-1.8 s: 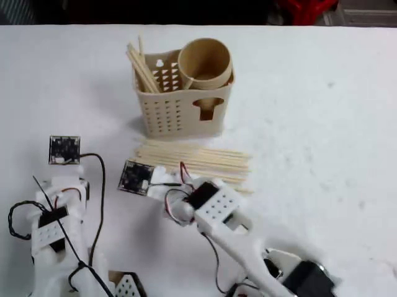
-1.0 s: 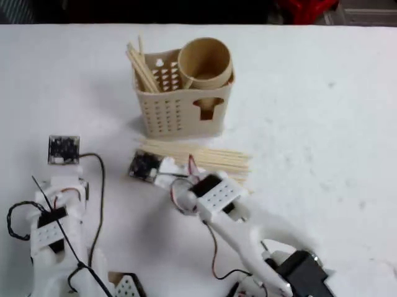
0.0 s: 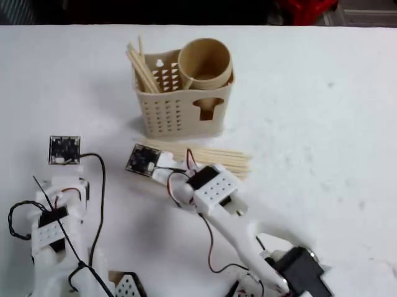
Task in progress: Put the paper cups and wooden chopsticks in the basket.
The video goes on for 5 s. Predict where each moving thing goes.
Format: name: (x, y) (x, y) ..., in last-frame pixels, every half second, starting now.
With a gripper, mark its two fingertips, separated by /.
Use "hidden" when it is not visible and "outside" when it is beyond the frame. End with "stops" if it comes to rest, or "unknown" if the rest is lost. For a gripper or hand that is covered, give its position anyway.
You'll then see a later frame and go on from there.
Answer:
wooden chopstick: (184, 192) (176, 127) (167, 84) (159, 74) (151, 63) (154, 79) (153, 84) stops
wooden chopstick: (185, 188) (185, 188) (185, 188) (185, 188) (185, 188) (185, 188) (185, 188) (185, 188) (184, 192) (178, 150) (169, 97)
right gripper: (177, 191)/(179, 187) (166, 121)/(170, 118) (157, 76)/(163, 73) (151, 67)/(157, 64) (146, 59)/(151, 56) (158, 115)/(166, 109) (168, 166)/(176, 158) (172, 186)/(177, 176) (172, 191)/(175, 184) (165, 144)/(169, 140) (156, 85)/(161, 82)

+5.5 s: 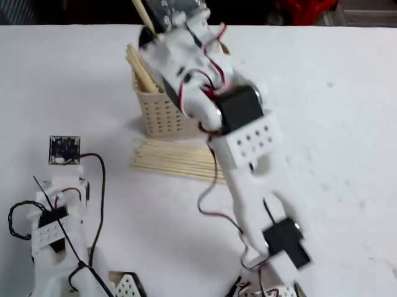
wooden chopstick: (161, 45) (159, 44) (153, 50) (150, 56) hidden (154, 82) stops
right gripper: (146, 27)/(153, 25) (149, 30)/(155, 27) (144, 36)/(150, 33) (141, 39)/(148, 37) (142, 40)/(152, 37) (150, 58)/(160, 53) (168, 82)/(178, 76) (182, 141)/(189, 132) (189, 180)/(193, 170) (188, 174)/(192, 165) (186, 169)/(192, 160)

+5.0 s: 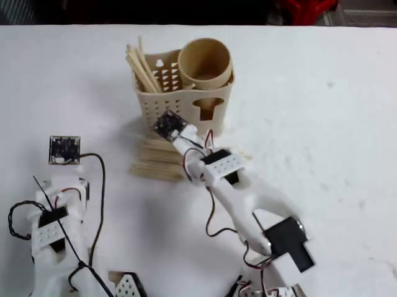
wooden chopstick: (185, 181) (185, 181) (185, 181) (185, 182) (184, 183) (182, 189) stops
wooden chopstick: (188, 176) (188, 178) (188, 178) (188, 178) (187, 179) (185, 186) stops
right gripper: (186, 169)/(192, 160) (189, 166)/(196, 159) (188, 158)/(196, 152) (188, 158)/(195, 151) (188, 166)/(194, 158) (187, 177)/(191, 169) (192, 159)/(198, 153) (189, 157)/(195, 151) (185, 169)/(190, 162) (180, 181)/(184, 172) (177, 191)/(181, 181)

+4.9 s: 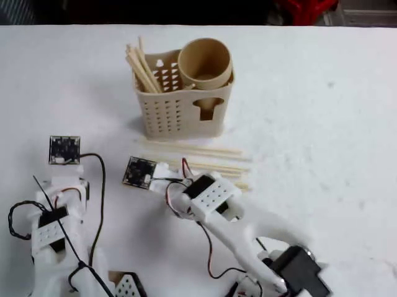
wooden chopstick: (182, 189) (182, 193) (182, 193) (184, 194) (184, 194) (184, 196) (184, 183) (164, 120) (144, 71) (141, 56) (147, 51)
wooden chopstick: (185, 186) (184, 189) (184, 189) (184, 191) (184, 191) (184, 192) (183, 196) stops
right gripper: (176, 191)/(180, 181) (179, 194)/(183, 184) (179, 195)/(183, 186) (179, 195)/(181, 189) (178, 195)/(181, 188) (175, 196)/(178, 190) (171, 179)/(173, 174) (153, 116)/(157, 111) (124, 49)/(131, 46) (123, 32)/(130, 29) (138, 41)/(145, 37)

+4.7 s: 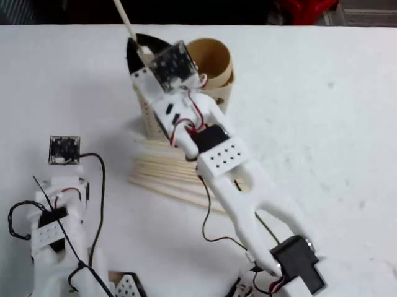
wooden chopstick: (141, 54) (151, 50) (151, 83) (151, 83) (151, 83) (151, 83) (151, 83) (151, 83) (151, 83) hidden hidden
wooden chopstick: (183, 197) (183, 197) (183, 197) (183, 197) (183, 197) (183, 197) (182, 194) (186, 174) (168, 107) (150, 62) (146, 54)
right gripper: (130, 38)/(137, 34) (144, 43)/(151, 39) (148, 82)/(161, 69) (173, 175)/(182, 163) (170, 185)/(177, 174) (167, 196)/(172, 184) (168, 190)/(170, 185) (169, 166)/(172, 161) (150, 89)/(156, 85) (134, 38)/(141, 35) (131, 28)/(139, 25)

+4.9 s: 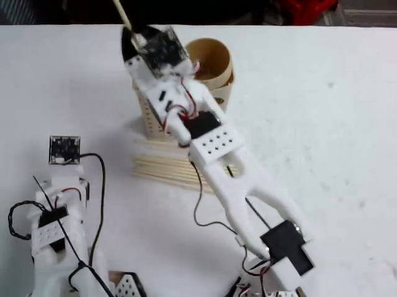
wooden chopstick: (143, 56) (159, 43) (154, 82) stops
pile of wooden chopsticks: (191, 167) (191, 167) (191, 167) (191, 167) (191, 167) (191, 167) (191, 167) (191, 167) (191, 167) (189, 175) (188, 180)
right gripper: (125, 27)/(133, 25) (153, 32)/(165, 27) (172, 74)/(181, 71) (169, 158)/(176, 151) (182, 163)/(188, 156) (186, 153)/(193, 147) (190, 150)/(197, 145) (190, 150)/(197, 145) (189, 151)/(196, 145) (191, 168)/(196, 161) (206, 168)/(211, 161)

